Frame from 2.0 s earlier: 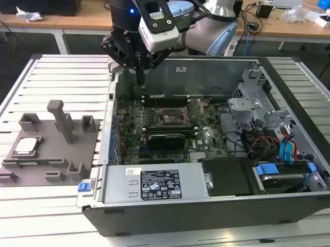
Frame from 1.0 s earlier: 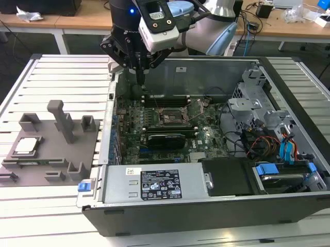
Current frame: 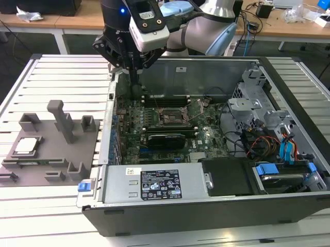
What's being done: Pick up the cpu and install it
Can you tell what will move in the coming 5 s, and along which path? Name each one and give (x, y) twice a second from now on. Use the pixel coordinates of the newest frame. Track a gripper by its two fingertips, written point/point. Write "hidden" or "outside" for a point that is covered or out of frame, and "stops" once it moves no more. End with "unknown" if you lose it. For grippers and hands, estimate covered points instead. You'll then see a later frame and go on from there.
gripper: (134, 83)/(134, 83) (130, 83)/(130, 83) (124, 83)/(124, 83) (120, 83)/(119, 83) (115, 83)/(115, 83) (111, 84)/(111, 84) (104, 85)/(103, 85) (98, 86)/(97, 86) (88, 87)/(88, 87) (80, 88)/(79, 88) (69, 88)/(69, 88)

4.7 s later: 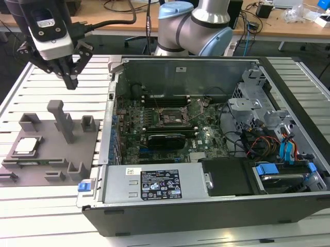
gripper: (76, 88)/(76, 88) (66, 89)/(66, 89) (59, 89)/(58, 89) (48, 90)/(48, 90) (41, 90)/(41, 90) (37, 92)/(37, 92) (33, 95)/(33, 95) (30, 97)/(30, 97) (29, 101)/(29, 101) (29, 105)/(28, 105) (27, 109)/(27, 109)

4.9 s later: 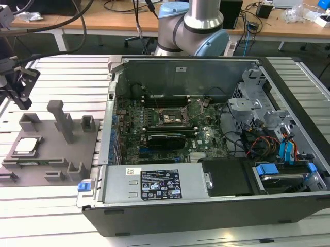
gripper: (27, 108)/(27, 108) (25, 112)/(25, 111) (25, 112)/(25, 112) (25, 112)/(25, 112) (25, 112)/(25, 112) (23, 113)/(23, 113) (21, 114)/(21, 114) (21, 117)/(21, 117) (21, 122)/(21, 122) (22, 126)/(21, 126) (23, 133)/(22, 133)

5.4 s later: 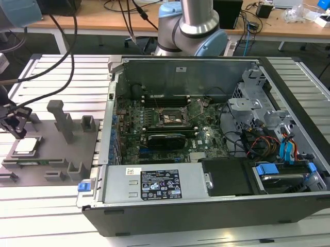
gripper: (23, 136)/(22, 136) (22, 140)/(22, 140) (24, 143)/(24, 143) (24, 143)/(24, 143) (26, 143)/(22, 143) (30, 143)/(18, 143) (34, 143)/(13, 143) (36, 144)/(14, 144) (38, 147)/(16, 146) stops

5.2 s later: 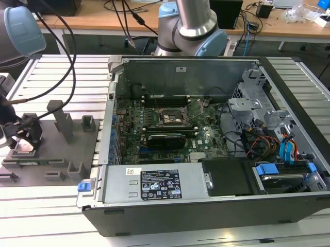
silver square CPU: (26, 145) (26, 145) (26, 145) (26, 145) (26, 145) (26, 145) (26, 145) (25, 145) (25, 145) (24, 144) (21, 140)

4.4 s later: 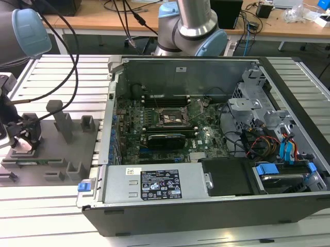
silver square CPU: (24, 145) (21, 141) (18, 137) (14, 131) (10, 126) (6, 120) (3, 114) (1, 110) hidden hidden hidden
gripper: (36, 146)/(18, 146) (34, 144)/(16, 144) (31, 140)/(13, 140) (28, 136)/(9, 136) (24, 130)/(4, 129) (20, 122)/outside (16, 116)/outside (12, 110)/outside (8, 102)/outside (4, 95)/outside (1, 89)/outside

